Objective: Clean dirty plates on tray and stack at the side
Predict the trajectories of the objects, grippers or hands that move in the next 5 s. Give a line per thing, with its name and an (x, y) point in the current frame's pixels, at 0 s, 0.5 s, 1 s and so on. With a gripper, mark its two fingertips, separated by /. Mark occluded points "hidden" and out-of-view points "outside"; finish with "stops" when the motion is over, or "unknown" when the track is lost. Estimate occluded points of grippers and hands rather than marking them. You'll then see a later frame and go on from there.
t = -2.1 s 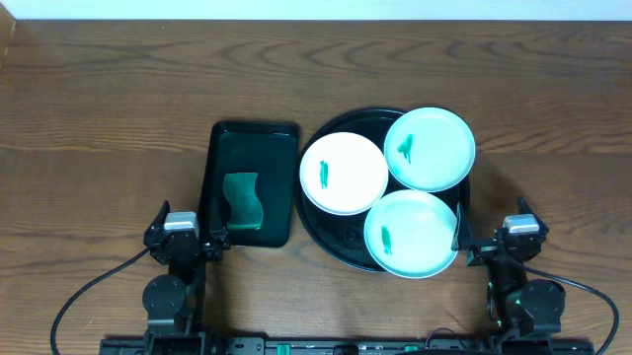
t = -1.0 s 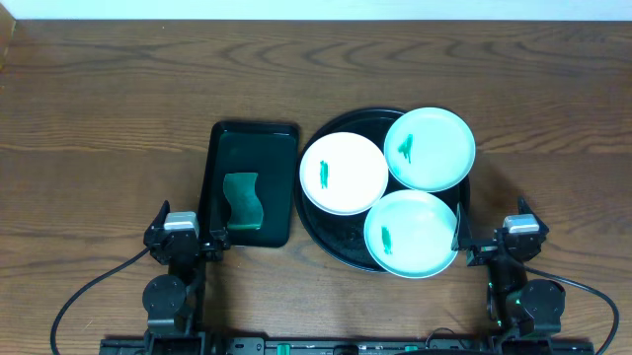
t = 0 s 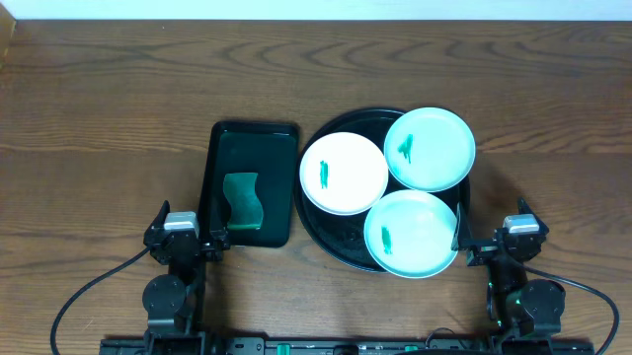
robot's left gripper: (169, 203)/(213, 200) (169, 203)/(213, 200) (169, 203)/(213, 200) (168, 203)/(212, 200) (173, 197)/(218, 198) (173, 183)/(220, 181) (213, 184)/(230, 181) (205, 187)/(221, 182) (211, 181)/(227, 176) stops
robot's right gripper: (461, 204)/(517, 199) (461, 204)/(517, 199) (461, 204)/(517, 199) (461, 203)/(517, 199) (471, 205)/(529, 202) (467, 177)/(524, 174) (438, 162)/(450, 163) (401, 169)/(411, 169) (387, 171)/(393, 171) stops

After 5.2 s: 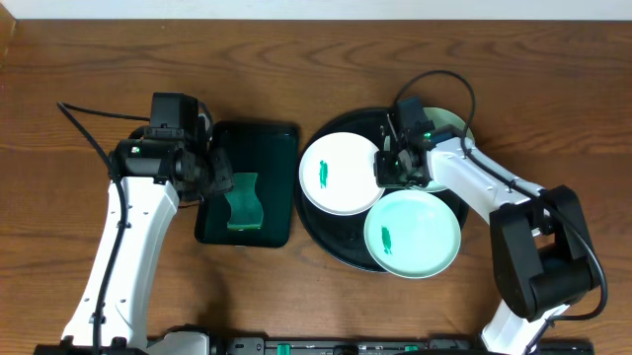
robot's left gripper: (209, 180)/(225, 176) (211, 185)/(226, 181) (227, 193)/(241, 189) (229, 194)/(244, 191) (232, 196)/(246, 192) (233, 198)/(247, 194) (232, 200)/(248, 195) (235, 203)/(250, 200) stops

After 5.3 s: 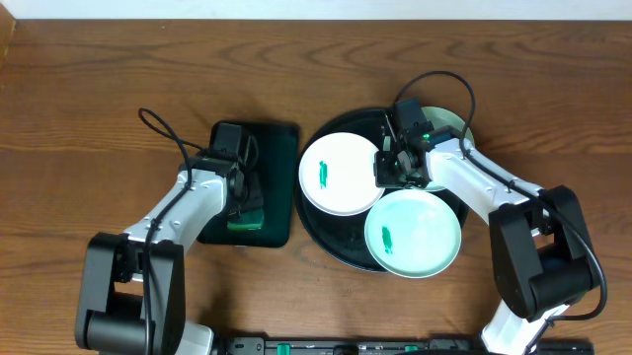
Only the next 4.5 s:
green sponge: (243, 201) (242, 201) (239, 192) (233, 177) (232, 177) (235, 181) (236, 184) stops
robot's left gripper: (237, 203)/(249, 200) (240, 203)/(247, 201) (240, 194)/(242, 194) (229, 174)/(231, 174) (229, 175)/(232, 174) (232, 182)/(235, 182) stops

